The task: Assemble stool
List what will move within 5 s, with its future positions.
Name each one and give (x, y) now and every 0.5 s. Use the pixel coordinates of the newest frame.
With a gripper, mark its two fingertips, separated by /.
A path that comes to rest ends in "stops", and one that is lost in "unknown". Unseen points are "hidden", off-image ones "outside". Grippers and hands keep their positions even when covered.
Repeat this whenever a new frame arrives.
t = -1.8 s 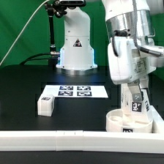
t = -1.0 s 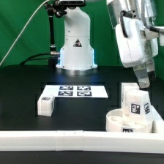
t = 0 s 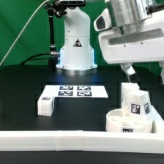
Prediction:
white stool leg: (138, 109) (138, 109) (138, 109) (138, 109) (138, 109) (138, 109) (138, 109) (141, 108) (143, 108) (145, 108) (148, 108)
white stool leg: (130, 100) (130, 100) (130, 100) (130, 100) (130, 100) (130, 100) (130, 100) (129, 100) (128, 100) (125, 101) (124, 101)
gripper: (136, 82)/(162, 82) (131, 82)/(163, 81) (129, 84)/(160, 80) (132, 91)/(155, 85) (132, 98)/(153, 92) (131, 103)/(152, 97) (135, 101)/(146, 98) (133, 101)/(147, 99) (136, 100)/(152, 100) (138, 99)/(154, 101) (140, 98)/(154, 101)

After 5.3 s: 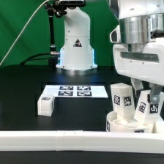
round white stool seat: (130, 124) (128, 123) (127, 123) stops
white stool leg: (150, 108) (148, 108) (147, 108) stops
gripper: (142, 98)/(152, 101) (149, 97)/(152, 101) (151, 97)/(149, 102) (145, 87)/(145, 94) (123, 91)/(126, 97) (111, 93)/(121, 100) (89, 97)/(104, 103) (84, 98)/(105, 103) (73, 102)/(105, 104) (49, 106)/(80, 107) (23, 105)/(53, 108)

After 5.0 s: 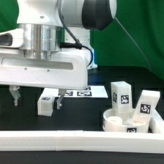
gripper: (23, 105)/(53, 108) (14, 106)/(42, 109) (21, 106)/(48, 108) (26, 105)/(53, 106) (31, 103)/(57, 105) (30, 106)/(55, 108) (28, 106)/(53, 108) (27, 107)/(53, 108) (41, 106)/(65, 108) (38, 105)/(62, 107) (36, 105)/(60, 106)

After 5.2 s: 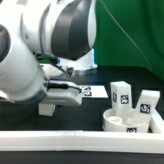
white stool leg: (47, 105) (47, 105) (48, 104) (65, 86) (67, 88) (76, 76) (77, 81) (79, 85) (88, 86) (107, 88) (116, 90)
gripper: (35, 102)/(59, 104) (32, 105)/(55, 106) (40, 105)/(52, 106) (58, 87)/(71, 88) (59, 89)/(72, 90) (68, 71)/(82, 72) (68, 75)/(83, 76) (70, 71)/(86, 72) (84, 73)/(100, 73) (101, 74)/(117, 75) (109, 77)/(125, 78)

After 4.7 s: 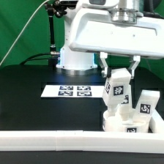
white stool leg: (122, 100) (122, 100) (122, 100) (122, 100) (122, 100) (122, 100) (124, 100) (125, 100) stops
white stool leg: (116, 89) (120, 90) (123, 92) (122, 94) (121, 97) (119, 100) (120, 102) (122, 103) stops
gripper: (110, 76)/(125, 77) (115, 76)/(130, 78) (118, 78)/(132, 79) (114, 82)/(129, 83) (116, 84)/(130, 85) (114, 87)/(128, 88) (116, 90)/(130, 92) (117, 91)/(131, 92) (114, 82)/(140, 84) (114, 69)/(141, 71) (112, 70)/(138, 71)

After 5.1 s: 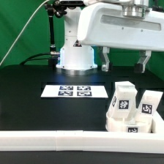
round white stool seat: (129, 122) (129, 122) (129, 122) (129, 122) (129, 122) (129, 123) (127, 123) (125, 123) (123, 123) stops
white stool leg: (148, 108) (148, 108) (148, 108) (148, 108) (148, 108) (148, 108) (146, 108) (144, 108) (142, 108) stops
white stool leg: (126, 100) (126, 100) (126, 100) (126, 100) (126, 100) (126, 100) (124, 100) (123, 100) (121, 100) stops
white stool leg: (122, 104) (122, 104) (122, 104) (122, 104) (122, 104) (121, 104) (119, 104) (117, 104) (114, 105) (115, 106) (115, 106)
gripper: (110, 71)/(136, 72) (111, 74)/(136, 73) (112, 78)/(132, 75) (119, 85)/(126, 77) (121, 89)/(119, 78) (120, 96)/(117, 84) (120, 95)/(119, 88) (117, 95)/(117, 89) (109, 93)/(118, 90) (107, 92)/(121, 91) (105, 92)/(121, 93)

